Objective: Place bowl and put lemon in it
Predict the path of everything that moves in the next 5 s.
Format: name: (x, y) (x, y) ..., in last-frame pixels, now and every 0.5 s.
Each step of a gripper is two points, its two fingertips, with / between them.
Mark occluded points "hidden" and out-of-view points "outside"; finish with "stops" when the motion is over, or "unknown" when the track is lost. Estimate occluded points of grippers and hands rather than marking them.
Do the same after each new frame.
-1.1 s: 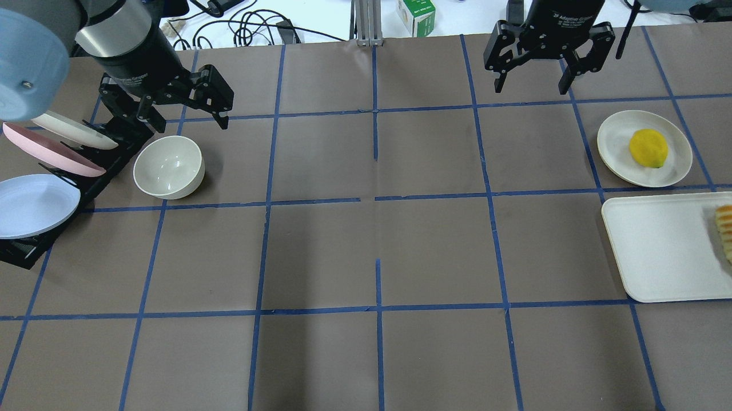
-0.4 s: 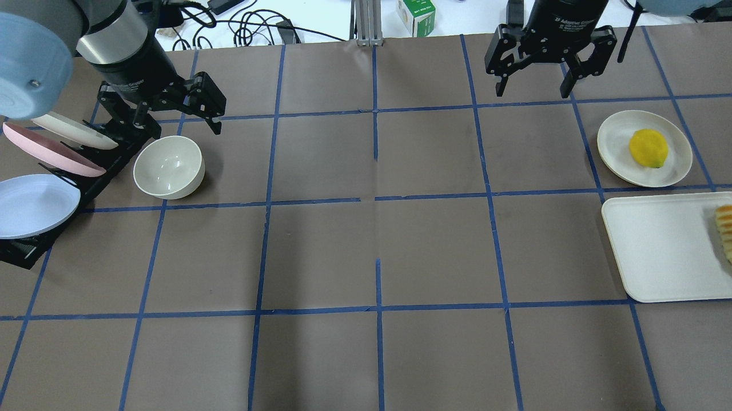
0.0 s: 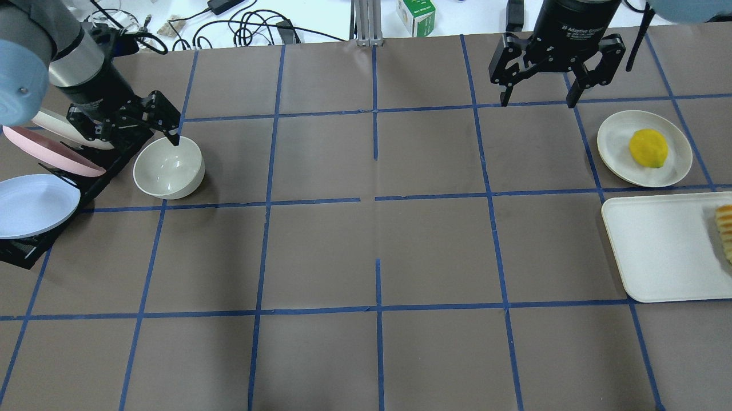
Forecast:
white bowl: (169, 168) (169, 168) (169, 168) (169, 168) (171, 167) (173, 166) (232, 163) (308, 160) (356, 168) (368, 181) (369, 183)
yellow lemon: (648, 148) (648, 148) (648, 148) (648, 148) (648, 148) (648, 148) (649, 148) (651, 147) (661, 136) (679, 118) (599, 108)
robot's left gripper: (126, 153)/(173, 145) (114, 173)/(155, 165) (123, 171)/(161, 169) (129, 175)/(165, 174) (144, 177)/(160, 176) (151, 173)/(151, 173) (174, 166)/(174, 166) (276, 166)/(276, 166) (330, 177)/(330, 177) (340, 188)/(340, 188) (326, 174)/(341, 171)
robot's right gripper: (504, 105)/(565, 106) (528, 101)/(585, 102) (575, 111)/(623, 112) (598, 118)/(644, 119) (622, 123)/(666, 122) (631, 137)/(671, 132) (625, 144)/(663, 140) (628, 144)/(654, 142) (634, 132)/(661, 129) (651, 113)/(684, 111) (572, 104)/(607, 103)

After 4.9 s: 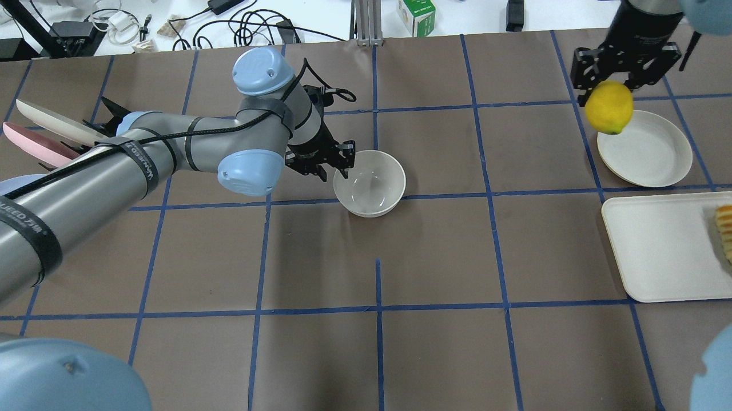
yellow lemon: (609, 107) (510, 119) (450, 136) (394, 154) (379, 159) (369, 164) (369, 173) (370, 183) stops
robot's left gripper: (331, 177)/(342, 176) (245, 131)/(289, 129) (186, 119)/(238, 123) (188, 133)/(243, 135) (186, 134)/(242, 131) (182, 133)/(239, 130) stops
robot's right gripper: (583, 104)/(618, 103) (487, 114)/(520, 114) (408, 129)/(438, 129) (378, 147)/(407, 147) (359, 153)/(386, 152) (356, 158)/(382, 158) (355, 170)/(381, 169) (356, 177)/(383, 177) (355, 168)/(395, 168) (402, 140)/(447, 145) (496, 125)/(551, 129)

